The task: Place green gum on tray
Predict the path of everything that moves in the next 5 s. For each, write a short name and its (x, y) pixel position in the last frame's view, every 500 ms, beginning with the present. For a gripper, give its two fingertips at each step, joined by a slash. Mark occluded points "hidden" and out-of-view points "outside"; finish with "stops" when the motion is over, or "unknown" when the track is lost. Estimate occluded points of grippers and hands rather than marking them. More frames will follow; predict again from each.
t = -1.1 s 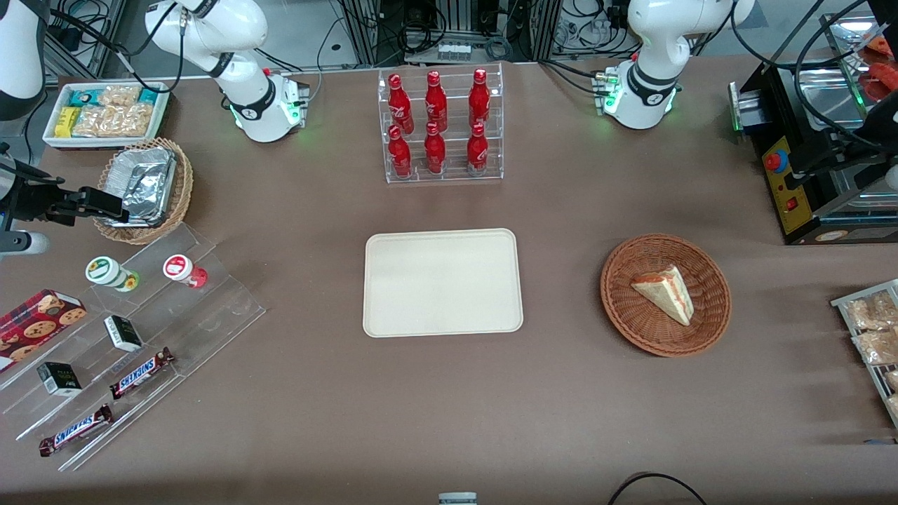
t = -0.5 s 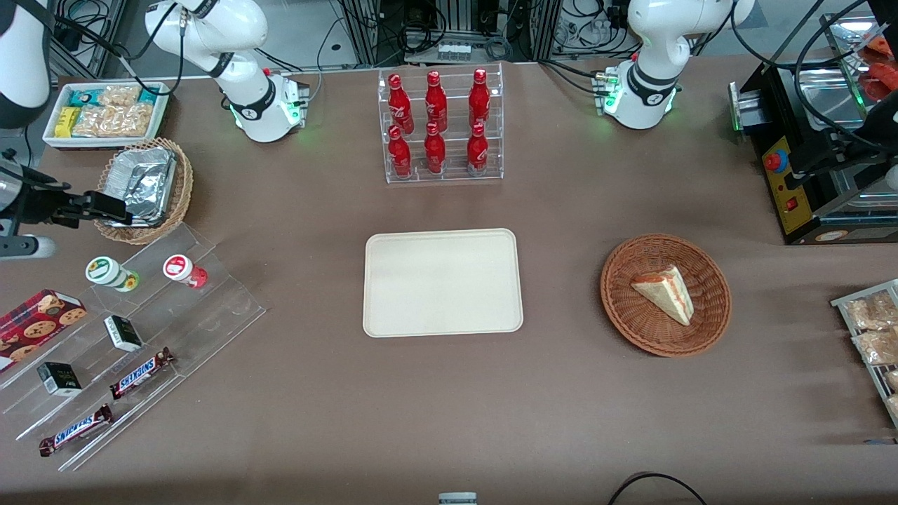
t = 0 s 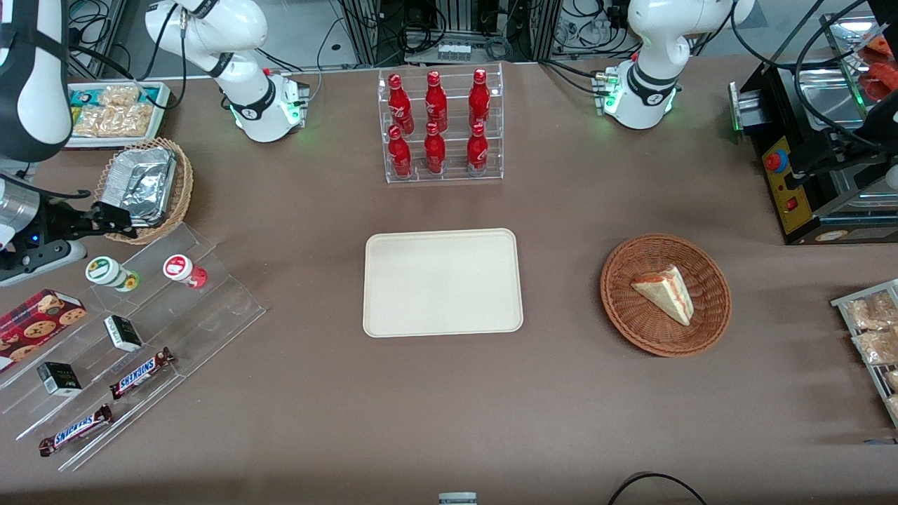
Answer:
green gum canister with white lid: (111, 274) (111, 274) (111, 274) (111, 274) (111, 274) (136, 275) (167, 278) (198, 280) hidden hidden hidden
gripper: (87, 252)/(133, 235) (66, 274)/(107, 243) (65, 277)/(105, 247) (76, 287)/(114, 258) (88, 290)/(121, 264) (98, 279)/(120, 261) (96, 282)/(120, 262) (168, 289)/(192, 271) (261, 294)/(285, 282) (332, 295)/(356, 288) (381, 293)/(405, 290)

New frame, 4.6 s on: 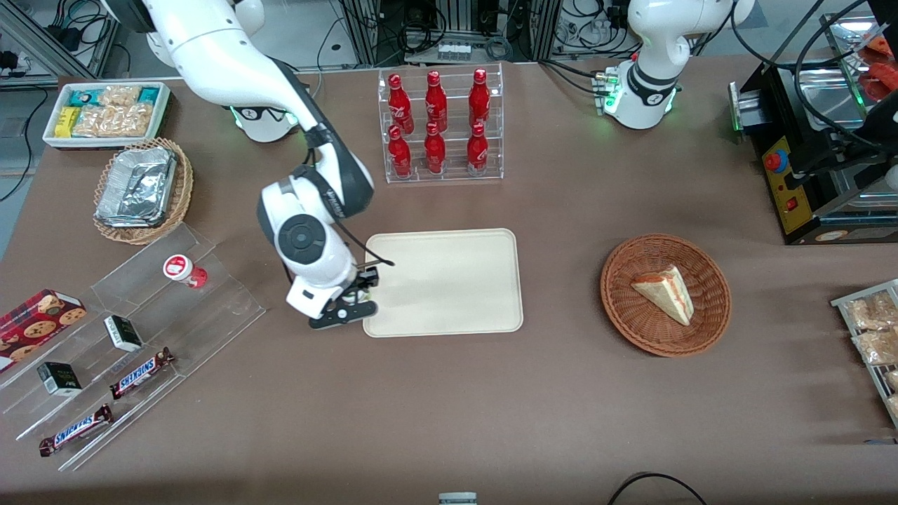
gripper: (340, 295)/(364, 289) (392, 293)/(416, 290) (422, 279)/(446, 276) (425, 279)/(448, 276) (424, 280)/(458, 276) (424, 280)/(460, 276) (422, 285)/(459, 280) (414, 282)/(452, 276) (384, 274)/(424, 266) (316, 282)/(358, 268) (242, 291)/(288, 279)

